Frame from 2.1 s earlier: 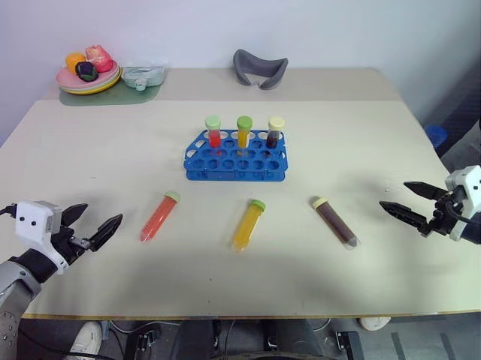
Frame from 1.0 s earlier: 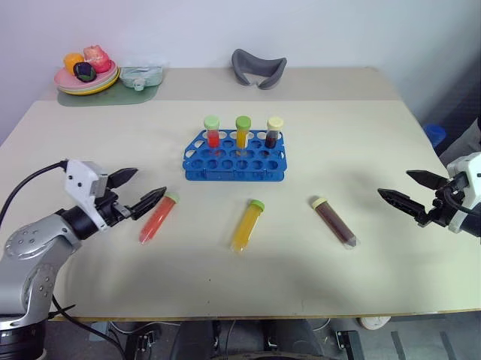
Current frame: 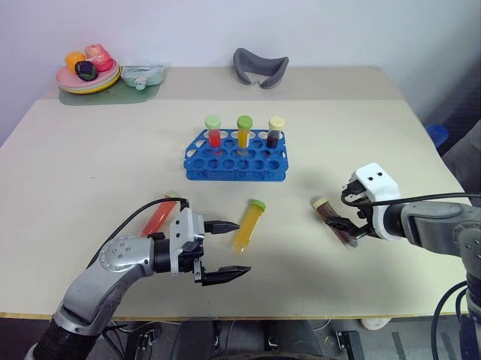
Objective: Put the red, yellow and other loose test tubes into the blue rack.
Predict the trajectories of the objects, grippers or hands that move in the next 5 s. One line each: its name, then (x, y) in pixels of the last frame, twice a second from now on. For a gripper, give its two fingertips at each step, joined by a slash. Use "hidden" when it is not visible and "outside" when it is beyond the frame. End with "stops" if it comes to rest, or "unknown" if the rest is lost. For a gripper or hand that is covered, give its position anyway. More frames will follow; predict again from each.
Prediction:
brown test tube with cream cap: (335, 223) (335, 223) (335, 223) (335, 223) (336, 222) (332, 216) (305, 174) (274, 128) (275, 137) (277, 142) (276, 142)
left gripper: (240, 227)/(251, 268) (242, 229)/(253, 272) (245, 230)/(256, 273) (246, 229)/(258, 272) (248, 225)/(260, 269) (243, 216)/(257, 258) (228, 201)/(246, 237) (217, 190)/(239, 220) (215, 182)/(240, 210) stops
right gripper: (349, 201)/(325, 219) (342, 203)/(317, 220) (340, 207)/(315, 224) (338, 208)/(316, 223) (337, 211)/(321, 221) (332, 206)/(318, 214) (307, 163)/(291, 170) (281, 116)/(262, 121) (284, 125)/(265, 128) (286, 130)/(268, 132) (285, 132)/(267, 133)

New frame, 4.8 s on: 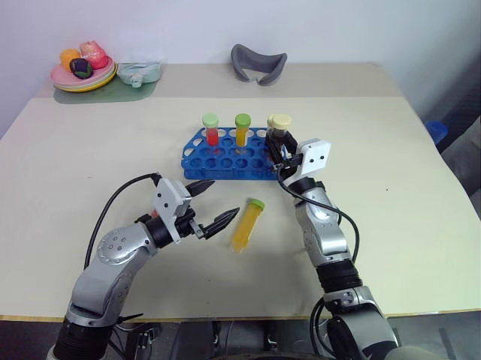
brown test tube with cream cap: (277, 142) (274, 142) (278, 143) (275, 148) (275, 154) (277, 156) stops
left gripper: (215, 180)/(240, 208) (214, 184)/(238, 212) (212, 187)/(234, 214) (212, 186)/(236, 213) (206, 183)/(230, 210) (187, 175)/(211, 200) (179, 170)/(205, 195) (188, 176)/(212, 201) (169, 177)/(193, 201) (165, 174)/(190, 199) (164, 175)/(188, 199)
right gripper: (286, 131)/(268, 132) (284, 132)/(265, 133) (289, 132)/(269, 133) (285, 137)/(266, 140) (305, 124)/(275, 132) (309, 140)/(279, 161) (294, 171)/(273, 200) (291, 182)/(272, 211) (277, 182)/(253, 209) (269, 203)/(242, 220) (262, 201)/(237, 216)

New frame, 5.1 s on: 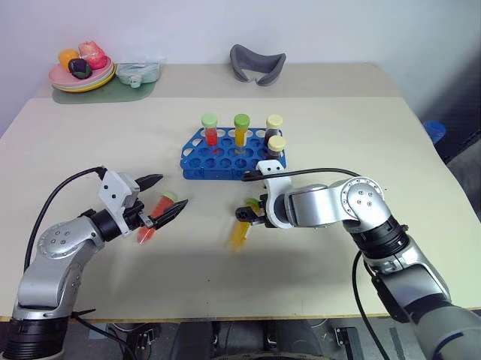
left gripper: (163, 175)/(188, 200) (162, 174)/(188, 199) (164, 171)/(189, 196) (164, 171)/(189, 196) (181, 165)/(207, 190) (226, 186)/(253, 210) (232, 197)/(258, 220) (230, 202)/(256, 223) (229, 207)/(254, 226) (227, 202)/(253, 220) (237, 210)/(263, 227)
right gripper: (261, 200)/(236, 214) (263, 204)/(240, 223) (256, 205)/(234, 227) (244, 193)/(222, 216) (256, 177)/(240, 208) (317, 180)/(296, 207) (326, 182)/(303, 207) (320, 183)/(297, 208) (314, 184)/(291, 208) (307, 176)/(285, 201) (307, 179)/(285, 203)

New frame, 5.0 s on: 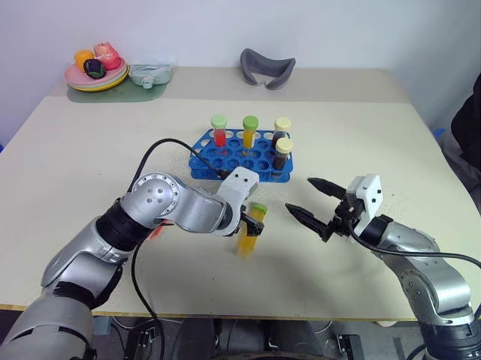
yellow test tube with green cap: (252, 230) (250, 230) (225, 220) (209, 214) (208, 213) (207, 213) (207, 212) (203, 206) (204, 171) (230, 123) (241, 130)
left gripper: (237, 210)/(263, 227) (237, 218)/(262, 236) (218, 207)/(245, 224) (207, 201)/(233, 216) (205, 201)/(225, 212) (204, 200)/(218, 208) (204, 200)/(218, 207) (200, 192)/(214, 200) (201, 158)/(216, 165) (224, 110)/(244, 113) (235, 115)/(254, 118)

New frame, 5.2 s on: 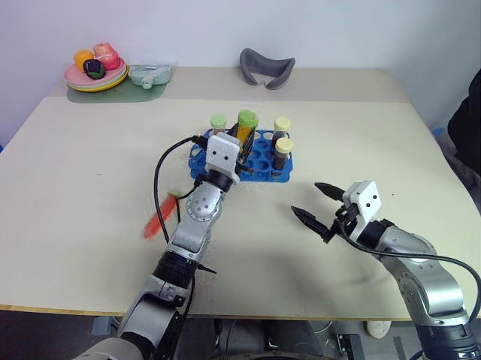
yellow test tube with green cap: (243, 138) (247, 143) (249, 143) (251, 147) (248, 154) stops
left gripper: (238, 123)/(255, 127) (243, 127)/(260, 131) (246, 128)/(263, 132) (248, 133)/(265, 137) (239, 121)/(268, 132) (209, 69)/(252, 89) (167, 90)/(205, 113) (147, 162)/(175, 181) (147, 190)/(174, 208) (147, 196)/(173, 214) (146, 197)/(172, 215)
right gripper: (314, 184)/(291, 206) (315, 184)/(291, 206) (315, 182)/(291, 205) (315, 182)/(291, 204) (314, 181)/(290, 204) (313, 180)/(289, 202) (310, 180)/(288, 204) (307, 183)/(288, 210) (304, 187)/(287, 215) (297, 194)/(282, 225) (289, 202)/(276, 237)

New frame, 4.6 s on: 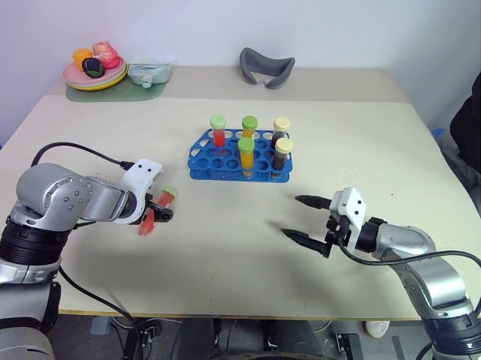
red test tube with light green cap: (156, 212) (156, 212) (154, 211) (150, 183) (163, 130) (198, 119) (211, 134) (216, 142) stops
left gripper: (146, 197)/(172, 215) (146, 197)/(171, 215) (146, 197)/(165, 211) (142, 173)/(157, 183) (154, 124)/(172, 130) (190, 112)/(209, 114) (204, 127)/(221, 129) (210, 136)/(226, 139) stops
right gripper: (295, 197)/(281, 229) (287, 203)/(275, 238) (286, 204)/(274, 238) (286, 203)/(273, 238) (282, 200)/(269, 234) (281, 193)/(265, 224) (286, 184)/(267, 213) stops

